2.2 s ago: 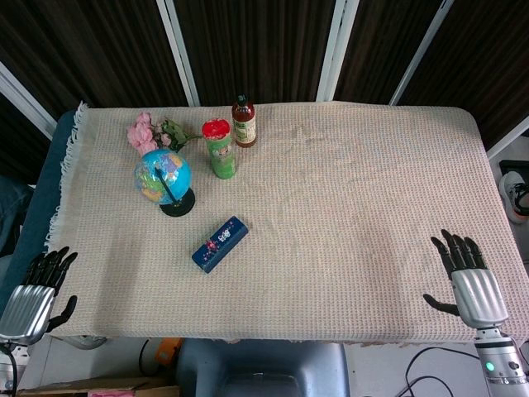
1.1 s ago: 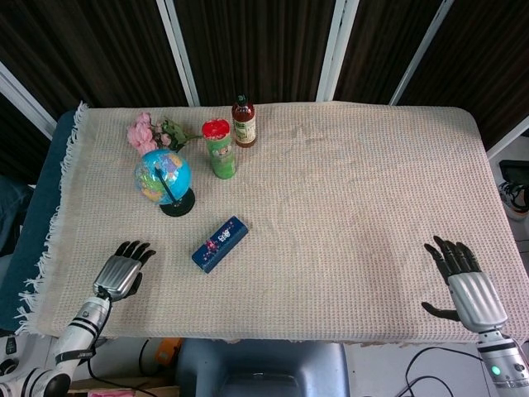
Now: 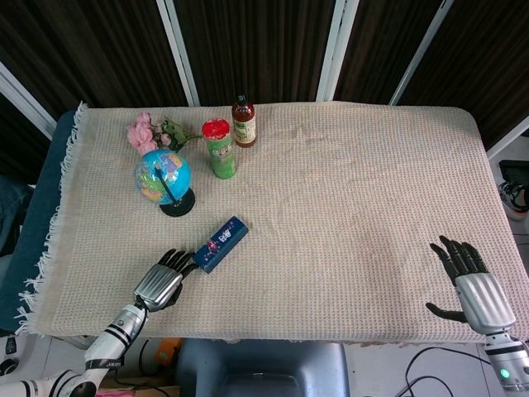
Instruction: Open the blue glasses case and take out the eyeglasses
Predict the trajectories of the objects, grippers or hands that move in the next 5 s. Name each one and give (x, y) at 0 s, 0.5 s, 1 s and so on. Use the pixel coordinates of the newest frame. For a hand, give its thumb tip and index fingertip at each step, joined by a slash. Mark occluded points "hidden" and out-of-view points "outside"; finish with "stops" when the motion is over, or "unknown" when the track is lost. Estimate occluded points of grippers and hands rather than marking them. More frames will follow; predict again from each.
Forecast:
blue glasses case: (221, 245) (228, 245) (234, 246) (236, 243) (239, 238) (238, 234) (236, 232) (236, 232) (236, 234) (233, 241) (228, 255)
left robot hand: (181, 285)/(198, 265) (194, 292)/(213, 271) (216, 302)/(239, 279) (232, 299)/(255, 275) (251, 285)/(273, 262) (253, 268)/(271, 242) (252, 252)/(265, 224) (248, 248)/(262, 217) (244, 246)/(256, 214) (239, 253)/(253, 221) (234, 268)/(251, 236)
right robot hand: (427, 304)/(431, 244) (428, 304)/(433, 243) (432, 304)/(439, 243) (439, 305)/(448, 243) (445, 303)/(458, 241) (445, 304)/(456, 241) (442, 306)/(451, 243) (443, 304)/(452, 241) (444, 305)/(452, 242) (442, 305)/(450, 242) (440, 306)/(447, 243)

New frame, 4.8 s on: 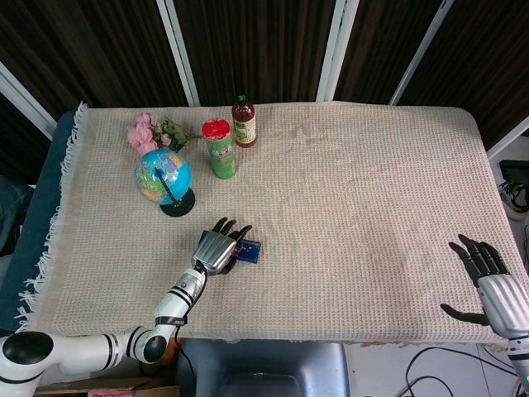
blue glasses case: (230, 246) (226, 269) (223, 282) (230, 277) (231, 274) (231, 274) (231, 274) (228, 269) (227, 266) (223, 265) (221, 265)
thin-framed eyeglasses: hidden hidden hidden hidden hidden hidden hidden hidden (227, 270) (215, 274) (210, 275)
left robot hand: (236, 258)/(251, 227) (231, 282)/(250, 251) (230, 295)/(249, 263) (241, 289)/(259, 256) (243, 292)/(260, 262) (246, 288)/(260, 264) (246, 283)/(260, 265) (243, 277)/(255, 262) (243, 268)/(252, 254) (245, 256)/(257, 231) (231, 254)/(243, 238)

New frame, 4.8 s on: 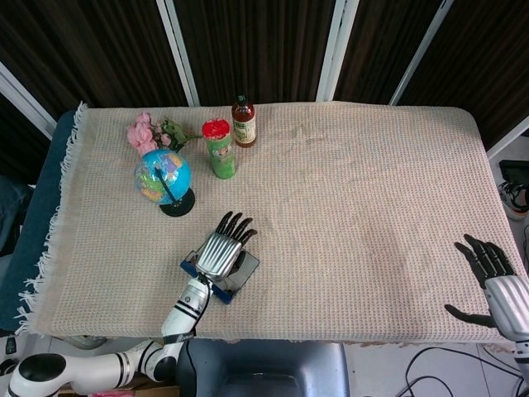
blue glasses case: (221, 265) (221, 265) (221, 265) (218, 265) (211, 266) (203, 272) (198, 282) (201, 295) (211, 302) (218, 304) (222, 304)
thin-framed eyeglasses: (210, 275) (210, 275) (210, 275) (208, 276) (205, 279) (203, 285) (205, 293) (214, 298) (224, 298) (231, 298) (234, 296)
left robot hand: (244, 251)/(257, 232) (211, 258)/(222, 247) (195, 264)/(203, 258) (186, 270)/(193, 264) (175, 278)/(181, 272) (172, 293)/(179, 287) (179, 313)/(188, 306) (194, 328)/(205, 320) (210, 334)/(226, 324) (222, 332)/(239, 322) (229, 326)/(246, 317)
right robot hand: (445, 306)/(455, 243) (442, 307)/(451, 244) (440, 307)/(448, 245) (440, 309)/(448, 246) (440, 310)/(447, 247) (439, 310)/(447, 248) (439, 312)/(446, 249) (440, 313)/(448, 250) (443, 313)/(451, 250) (447, 313)/(458, 249) (452, 312)/(466, 249)

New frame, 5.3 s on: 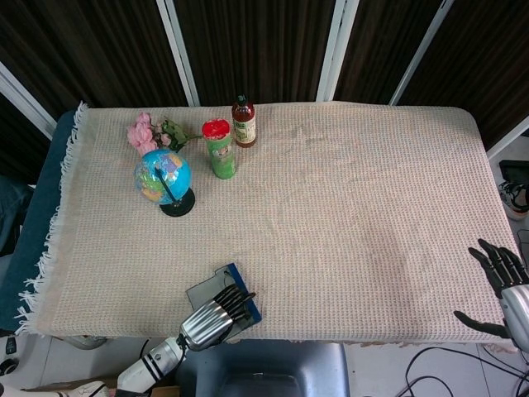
blue glasses case: (224, 305) (241, 303) (249, 293) (251, 289) (251, 289) (251, 289) (250, 290) (248, 292) (247, 292) (244, 290) (239, 283)
thin-framed eyeglasses: (236, 295) (246, 287) (250, 276) (250, 273) (250, 273) (250, 273) (250, 274) (249, 275) (248, 275) (247, 272) (246, 267)
left robot hand: (234, 323)/(250, 316) (249, 304)/(264, 295) (246, 286)/(262, 270) (242, 278)/(260, 258) (242, 272)/(255, 256) (243, 270)/(253, 256) (243, 270)/(251, 260) (243, 270)/(250, 261) (243, 270)/(250, 261) (243, 267)/(249, 259) (242, 260)/(248, 253)

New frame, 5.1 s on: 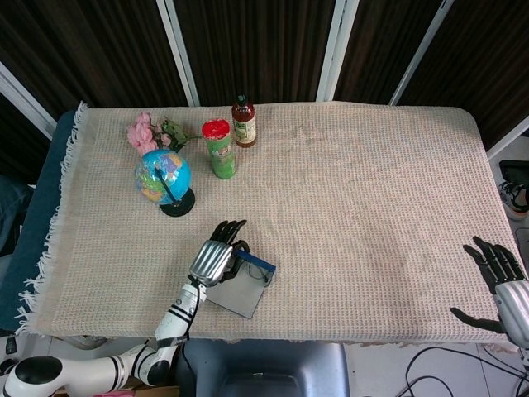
blue glasses case: (238, 281) (237, 271) (232, 259) (228, 258) (223, 260) (220, 261) (218, 261) (222, 253) (226, 247) stops
thin-framed eyeglasses: (246, 266) (244, 258) (238, 246) (234, 246) (228, 249) (224, 255) (220, 278) (219, 283) stops
left robot hand: (241, 259)/(248, 251) (237, 251)/(244, 243) (228, 240)/(235, 230) (224, 240)/(231, 230) (219, 242)/(226, 233) (216, 245)/(222, 228) (213, 247)/(219, 227) (219, 239)/(226, 220) (229, 235)/(236, 215) (213, 255)/(222, 227) (180, 280)/(191, 243)

